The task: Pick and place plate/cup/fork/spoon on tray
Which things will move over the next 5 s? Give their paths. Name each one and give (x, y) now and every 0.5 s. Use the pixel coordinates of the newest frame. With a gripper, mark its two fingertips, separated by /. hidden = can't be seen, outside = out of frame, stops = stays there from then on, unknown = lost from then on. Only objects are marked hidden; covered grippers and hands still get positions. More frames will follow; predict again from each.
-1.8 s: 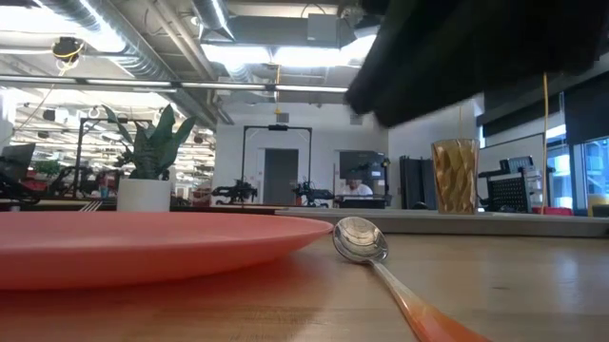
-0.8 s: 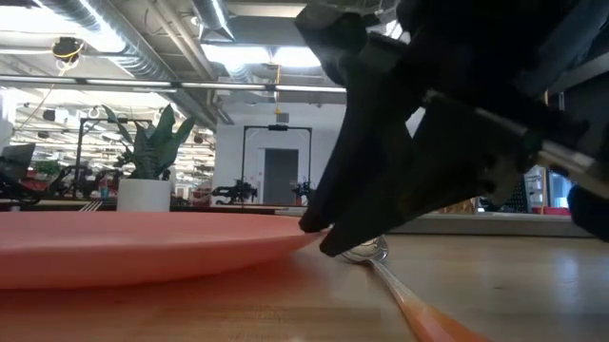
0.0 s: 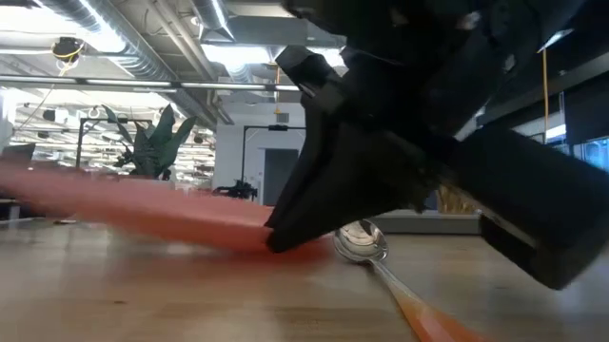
pink plate: (157, 211) (188, 177) (212, 149) (192, 174) (152, 232) (152, 232) (152, 232) (152, 232) (152, 232) (163, 225) (157, 174)
robot's right gripper: (271, 246)/(270, 244) (233, 136)/(233, 136) (260, 66)/(260, 66) (274, 93)/(274, 93) (259, 112)/(257, 111) (281, 186)/(260, 177) (284, 230)/(263, 208) (269, 228)/(252, 205) (258, 262)/(244, 239) (235, 241)/(234, 238) (216, 171)/(216, 170)

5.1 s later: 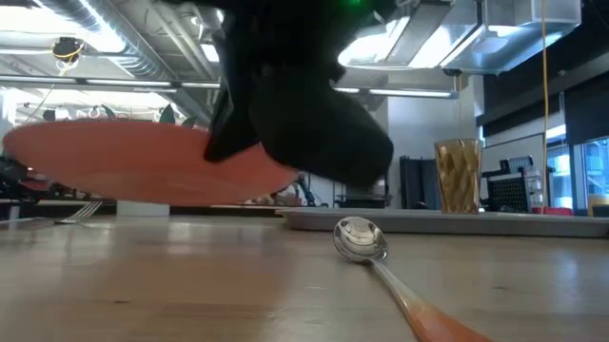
pink plate: (154, 161) (257, 116) (334, 127) (378, 171) (405, 204) (405, 213) stops
robot's right gripper: (214, 154)/(214, 152) (313, 105)/(312, 104) (359, 111)/(359, 110) (400, 157)/(400, 156) (412, 217)/(412, 216) (409, 226)/(408, 222) (398, 213)/(398, 208) (405, 212)/(405, 207) (377, 154)/(375, 151) (316, 153)/(315, 150) (305, 175)/(306, 174)

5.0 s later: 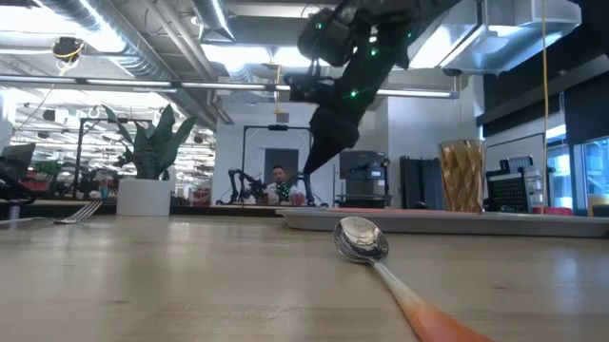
robot's left gripper: outside (112, 11)/(110, 5) (119, 19)/(117, 15) (112, 21)/(110, 17) (66, 45)/(65, 41) (13, 82)/(15, 78) (22, 105)/(29, 107) (21, 128)/(25, 133) (37, 187)/(41, 192) (10, 210)/(13, 216) (15, 223)/(18, 228)
robot's right gripper: (305, 175)/(306, 174) (309, 208)/(309, 208) (333, 218)/(333, 218) (331, 220)/(331, 220) (311, 150)/(311, 150) (345, 11)/(344, 12) outside outside stops

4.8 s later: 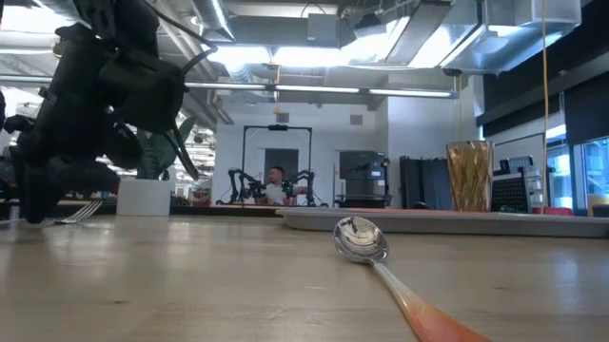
fork with orange handle: (46, 218) (54, 210) (63, 202) (120, 166) (211, 143) (262, 155) (285, 174) (308, 193) (312, 204) (312, 211) hidden
robot's left gripper: (18, 213)/(21, 219) (16, 226)/(18, 230) (40, 210)/(40, 211) (144, 164)/(145, 164) (230, 128)/(231, 128) (316, 140)/(316, 140) (318, 164)/(318, 164) (326, 192)/(326, 192) (318, 201)/(318, 201) (317, 210)/(317, 210) (313, 218)/(313, 218)

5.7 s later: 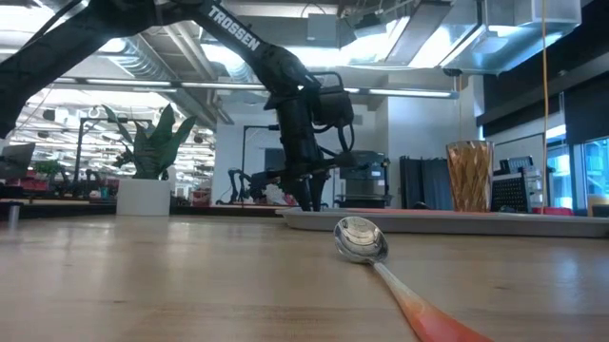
robot's left gripper: (313, 220)/(317, 220) (313, 220)/(317, 219) (318, 173)/(322, 173) (326, 62)/(329, 61) (276, 15)/(278, 13) (195, 6)/(196, 5) outside outside stops
robot's right gripper: outside outside outside (456, 23)/(455, 24) (365, 84)/(365, 84) (339, 130)/(335, 127) (316, 180)/(312, 175) (306, 214)/(299, 209) (301, 212)/(294, 208) (298, 226)/(291, 221) (292, 222)/(291, 222)

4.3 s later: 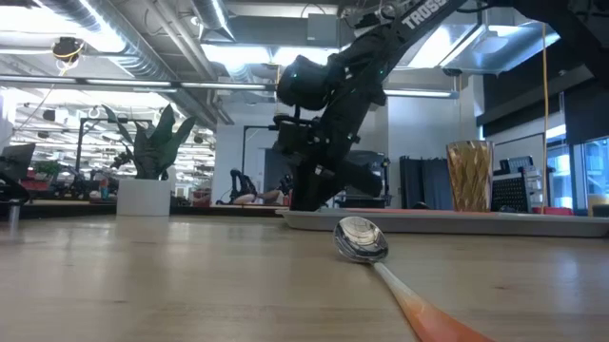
grey tray: (447, 222) (442, 222) (436, 222) (430, 222) stops
robot's right gripper: (298, 221)/(291, 217) (292, 222)/(291, 222) (286, 220)/(285, 219) (274, 218)/(272, 216) (274, 219)/(270, 215) (276, 218)/(274, 216) (276, 217)/(274, 215) (280, 219)/(280, 218) (284, 222)/(278, 217) (294, 186)/(291, 184) (336, 209)/(336, 209)

